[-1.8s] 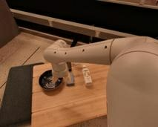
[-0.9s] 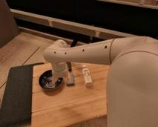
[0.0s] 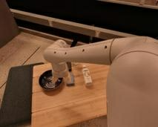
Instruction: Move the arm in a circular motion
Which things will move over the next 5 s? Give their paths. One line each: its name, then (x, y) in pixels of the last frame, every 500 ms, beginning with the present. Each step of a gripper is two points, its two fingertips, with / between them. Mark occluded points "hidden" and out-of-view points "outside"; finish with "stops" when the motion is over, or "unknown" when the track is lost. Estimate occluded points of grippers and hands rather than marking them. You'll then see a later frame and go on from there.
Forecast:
robot's right gripper: (55, 85)/(70, 83) (57, 83)/(72, 80) (66, 68)/(79, 66) (68, 62)/(81, 60) (72, 58)/(85, 56) (70, 52)/(82, 49) (56, 56)/(67, 52) (46, 64)/(57, 58) (50, 71)/(63, 64) (68, 69)/(81, 65) (81, 60)/(94, 57)

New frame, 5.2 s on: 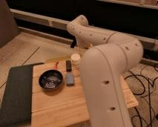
robot's right gripper: (80, 56)/(92, 52) (65, 53)/(76, 49) (49, 60)/(60, 55) (47, 68)/(58, 61) (59, 72)/(72, 67) (76, 61)/(89, 60) (73, 54)/(86, 51) (61, 57)/(73, 53) (47, 67)/(58, 60) (45, 74)/(57, 67) (64, 70)/(78, 66)

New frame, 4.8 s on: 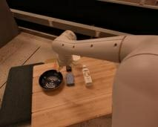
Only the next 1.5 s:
robot's right gripper: (53, 74)/(66, 68) (73, 61)/(87, 59) (68, 55)/(80, 52) (55, 63)/(67, 58)

